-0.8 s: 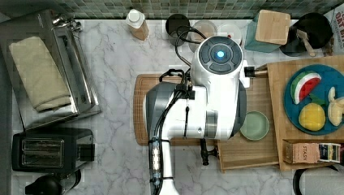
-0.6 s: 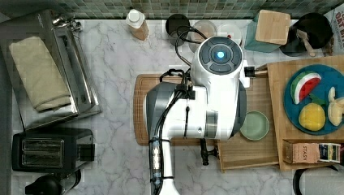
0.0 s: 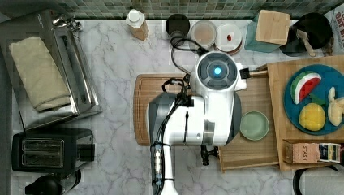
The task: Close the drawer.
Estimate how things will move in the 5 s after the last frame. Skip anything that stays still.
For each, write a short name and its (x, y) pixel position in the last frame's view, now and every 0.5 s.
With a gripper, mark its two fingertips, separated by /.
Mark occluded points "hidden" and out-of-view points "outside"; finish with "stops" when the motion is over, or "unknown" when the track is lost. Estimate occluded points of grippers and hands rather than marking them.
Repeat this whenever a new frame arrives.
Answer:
wooden drawer with black handle: (246, 122) (246, 122) (246, 122) (246, 122) (246, 122) (246, 122) (246, 122) (248, 122) (260, 120) (281, 118) (294, 116)
small green bowl: (254, 126) (254, 126) (254, 126) (254, 126) (254, 126) (254, 126) (254, 126) (256, 125) (267, 124) hidden hidden
gripper: (204, 93)/(200, 90) (189, 101)/(185, 99) (179, 101)/(174, 101) (176, 109)/(171, 109) (179, 116)/(175, 116) (183, 117)/(179, 118) (187, 118)/(183, 119) (196, 125)/(192, 126) (207, 123)/(203, 124) (232, 115)/(228, 116) (250, 112)/(246, 113)

